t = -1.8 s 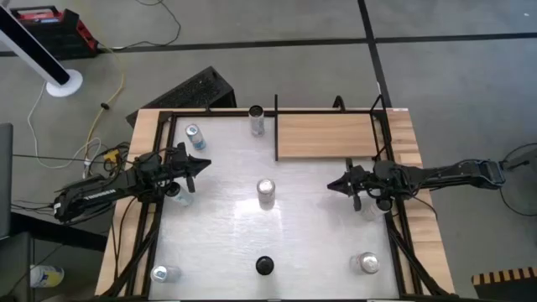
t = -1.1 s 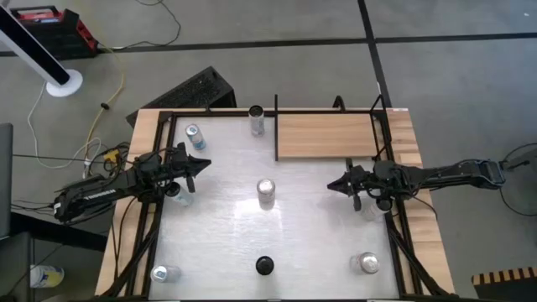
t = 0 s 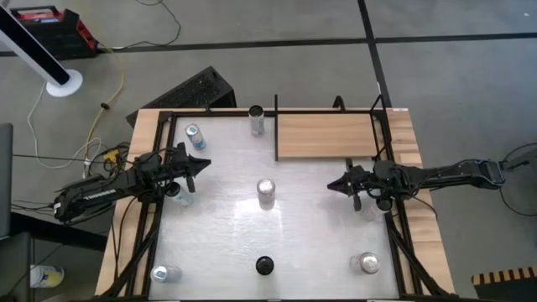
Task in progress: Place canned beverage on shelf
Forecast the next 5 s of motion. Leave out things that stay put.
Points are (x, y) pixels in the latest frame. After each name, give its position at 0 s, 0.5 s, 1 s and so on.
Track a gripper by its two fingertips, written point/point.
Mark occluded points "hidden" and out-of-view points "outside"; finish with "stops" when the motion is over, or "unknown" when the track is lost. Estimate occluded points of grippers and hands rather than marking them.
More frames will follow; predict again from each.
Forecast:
robot's left gripper: (211, 162)/(211, 162) (211, 158)/(211, 158) (210, 148)/(210, 148) (229, 143)/(229, 143) (238, 130)/(242, 140) (216, 140)/(222, 154) (219, 152)/(224, 166) (259, 203)/(254, 221) (238, 201)/(237, 220) (180, 168)/(187, 183) (184, 176)/(186, 192)
robot's right gripper: (327, 188)/(327, 186) (330, 170)/(330, 168) (345, 153)/(345, 151) (343, 154)/(343, 152) (342, 155)/(342, 153) (333, 167)/(333, 164) (316, 188)/(315, 186) (314, 184)/(313, 181) (314, 186)/(314, 184) stops

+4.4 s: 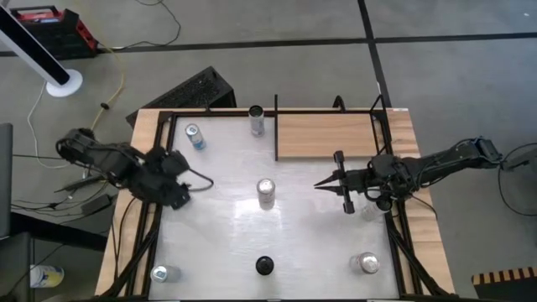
robot's left gripper: (183, 170)/(191, 185) (185, 175)/(186, 191) (178, 179)/(180, 195) (176, 180)/(179, 195) (172, 186)/(174, 201) (172, 188)/(174, 199) (181, 185)/(183, 196) (191, 173)/(198, 186) (187, 174)/(187, 193) (183, 185)/(180, 204) (197, 182)/(190, 200)

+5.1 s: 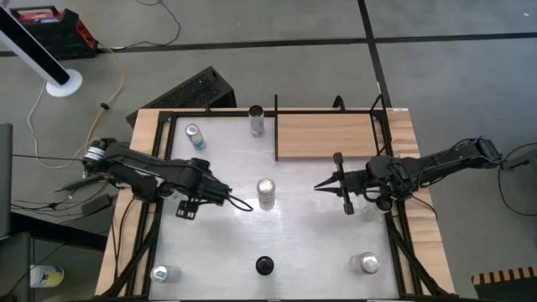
silver can with black lid: (174, 192) (174, 192) (174, 192) (174, 192) (174, 192) (174, 192) (174, 192) (174, 192) (180, 196) (210, 186) (260, 166)
robot's left gripper: (195, 181)/(189, 200) (169, 176)/(172, 194) (166, 181)/(168, 200) (168, 174)/(170, 193) (168, 175)/(171, 194) (165, 181)/(168, 199) (166, 181)/(169, 199) (166, 184)/(168, 200) (173, 185)/(175, 199) (202, 174)/(205, 189) (253, 151)/(255, 166)

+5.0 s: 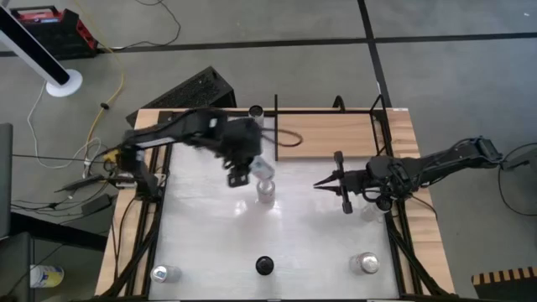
silver can with black lid: (259, 166) (267, 166) (276, 165) stops
robot's left gripper: (250, 152)/(252, 168) (276, 148)/(276, 162) (272, 151)/(271, 164) (273, 152)/(273, 167) (274, 146)/(273, 163) (239, 131)/(241, 149) (233, 149)/(235, 167) (233, 142)/(237, 160) (231, 144)/(235, 161) (232, 153)/(234, 169) (231, 148)/(235, 165)
robot's right gripper: (314, 185)/(314, 183) (329, 169)/(329, 167) (330, 172)/(331, 170) (330, 172)/(331, 170) (330, 172)/(331, 170) (324, 167)/(325, 165) (299, 163)/(300, 160) (284, 169)/(287, 153) (288, 173)/(293, 154) (276, 167)/(282, 149) (267, 167)/(275, 150)

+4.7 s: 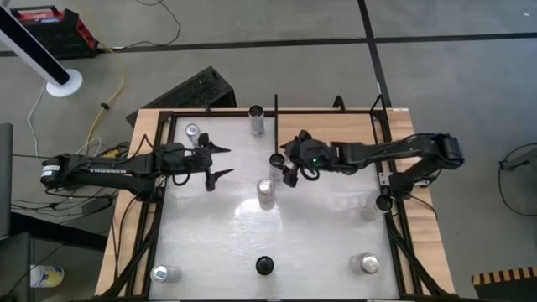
silver can with black lid: (277, 166) (277, 166) (277, 166) (276, 167) (282, 168) (292, 149) (294, 137) stops
robot's right gripper: (272, 166)/(279, 148) (268, 165)/(277, 148) (271, 168)/(279, 152) (270, 169)/(279, 154) (278, 169)/(284, 156) (289, 146)/(292, 132) (291, 131)/(294, 118) (291, 133)/(294, 117) (290, 129)/(292, 110) (297, 163)/(297, 148) (293, 156)/(294, 154)

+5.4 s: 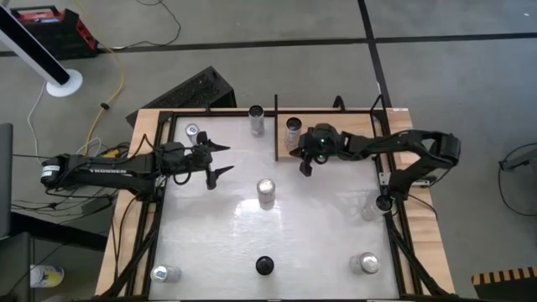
silver can with black lid: (293, 133) (293, 133) (293, 131) (293, 128) (294, 122) (294, 119) stops
robot's right gripper: (289, 153)/(289, 153) (289, 145)/(289, 145) (288, 141)/(288, 141) (289, 137)/(289, 137) (291, 129)/(291, 129) (291, 126)/(292, 126) (293, 123)/(293, 123) (294, 129)/(294, 129) (302, 129)/(303, 129) (304, 123)/(304, 122) (303, 120)/(303, 120)

